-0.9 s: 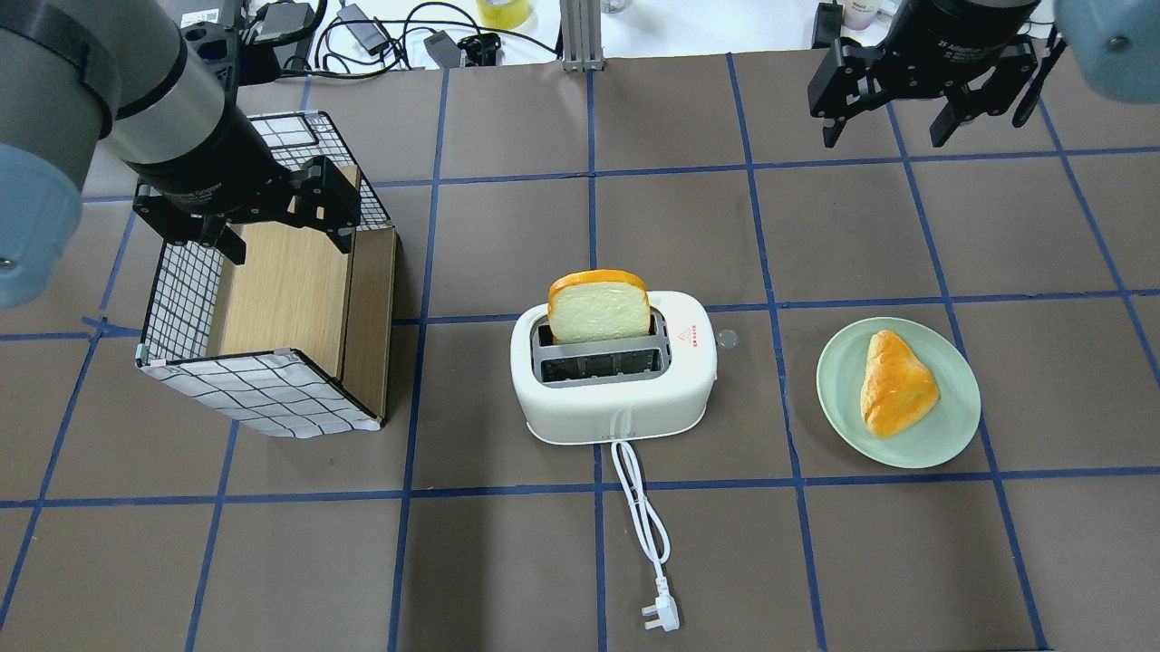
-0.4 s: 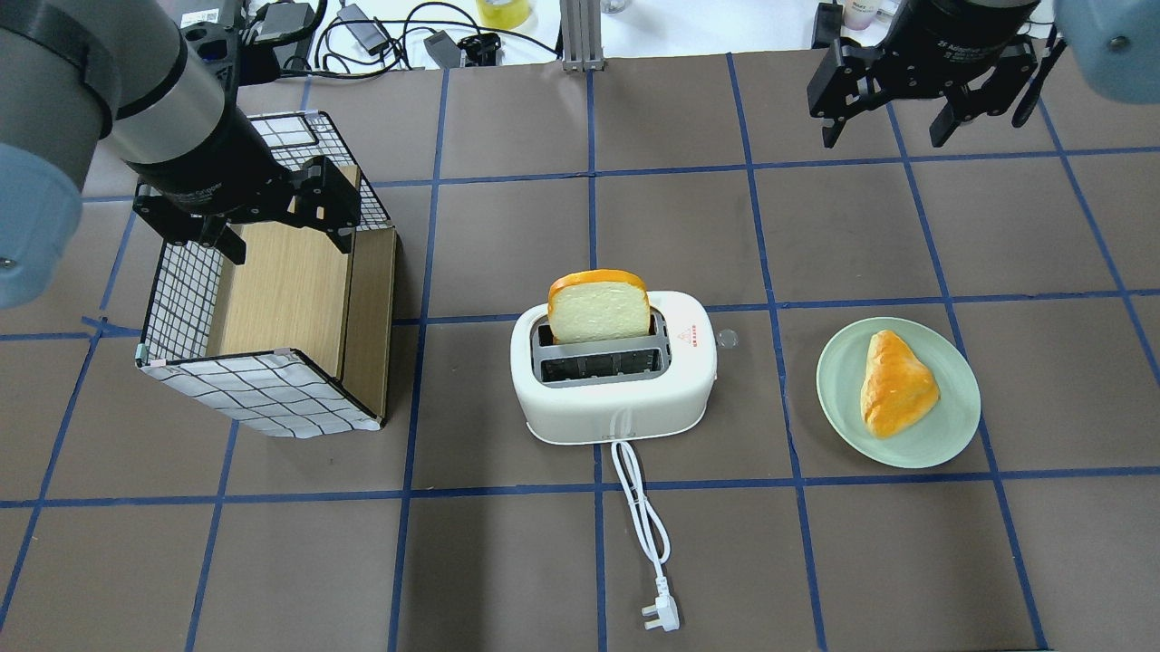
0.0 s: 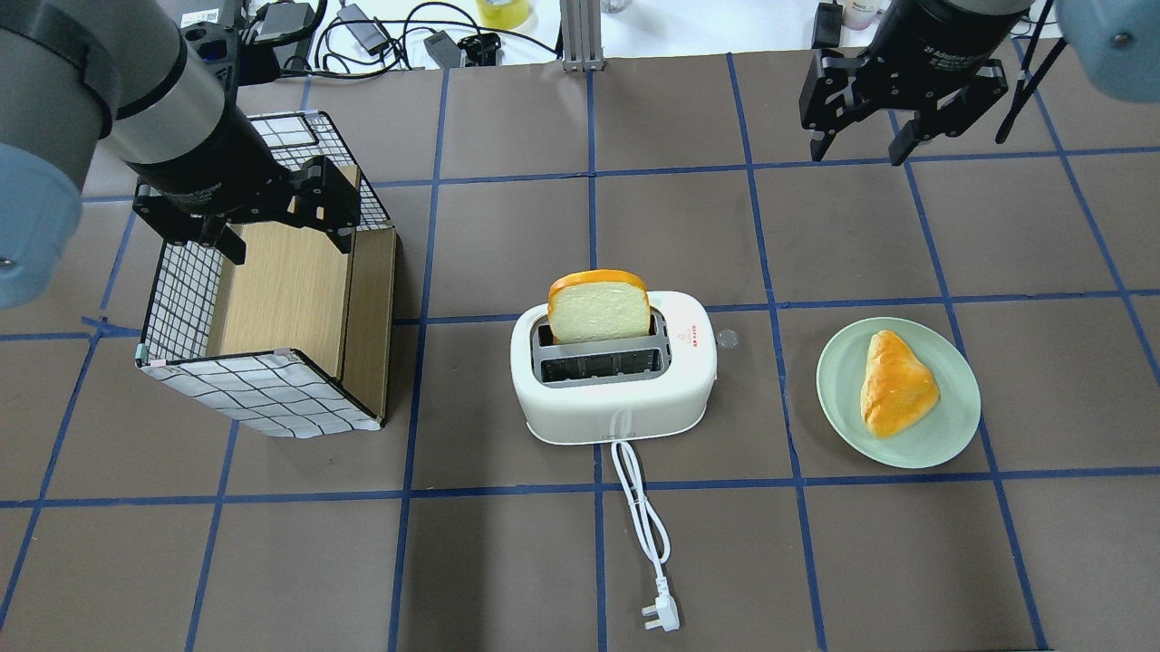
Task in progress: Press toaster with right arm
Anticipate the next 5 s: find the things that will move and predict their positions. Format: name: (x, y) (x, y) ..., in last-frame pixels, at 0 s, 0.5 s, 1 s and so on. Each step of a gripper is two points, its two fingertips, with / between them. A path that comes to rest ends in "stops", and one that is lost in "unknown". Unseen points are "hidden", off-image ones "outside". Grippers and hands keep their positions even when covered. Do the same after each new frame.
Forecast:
bread slice: (598, 313) (598, 313) (598, 313) (598, 313) (598, 314) (599, 321) (602, 330) (605, 334) (607, 337) (602, 323) (600, 312)
right gripper: (816, 158)/(895, 163) (771, 216)/(789, 220) (748, 276)/(754, 283) (727, 320)/(731, 329) (715, 340)/(719, 349) (715, 342)/(719, 351) (716, 347)/(720, 356) (718, 353)/(722, 362) (721, 357)/(724, 364) (733, 338)/(737, 347) (779, 296)/(784, 303)

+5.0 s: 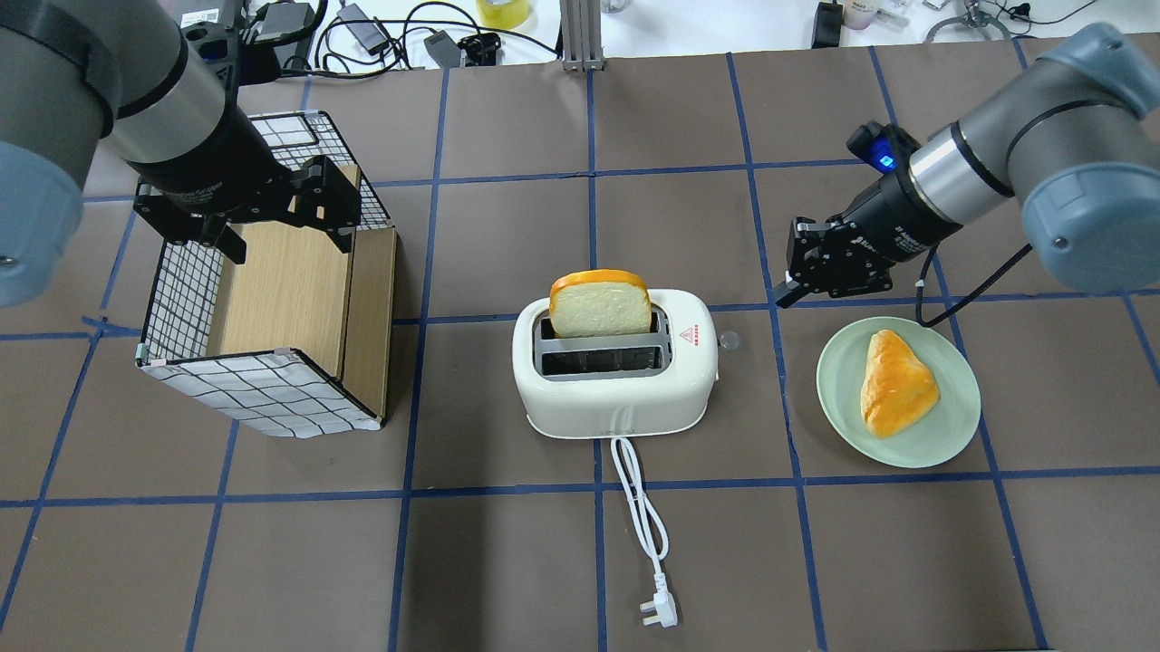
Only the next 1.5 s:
right gripper: (776, 299)/(781, 306) (835, 249)/(843, 252) (815, 192)/(867, 191) (792, 161)/(890, 159)

